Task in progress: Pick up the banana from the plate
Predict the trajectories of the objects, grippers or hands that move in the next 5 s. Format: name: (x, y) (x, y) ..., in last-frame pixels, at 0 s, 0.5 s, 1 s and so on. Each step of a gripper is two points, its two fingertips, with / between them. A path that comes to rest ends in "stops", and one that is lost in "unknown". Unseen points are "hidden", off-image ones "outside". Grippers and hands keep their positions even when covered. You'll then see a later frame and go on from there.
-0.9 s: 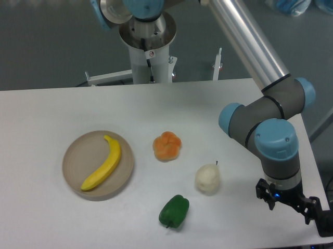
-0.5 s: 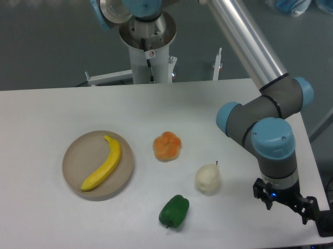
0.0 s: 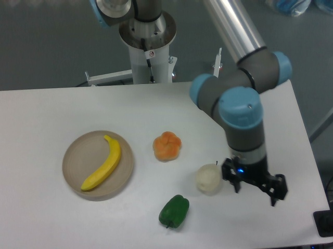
yellow banana: (105, 166) (105, 166) (105, 166) (105, 166) (105, 166) (105, 166) (104, 166) (103, 167) (106, 165) (129, 158) (153, 152)
gripper: (275, 201)/(242, 188) (204, 175)/(173, 167) (149, 157)/(120, 150) (125, 167)/(99, 159) (118, 168)/(94, 158) (118, 168)/(95, 157) (113, 168)/(101, 162) (111, 168)/(102, 164) (110, 166)/(104, 163) (129, 160)/(122, 157) (195, 148)/(187, 146)

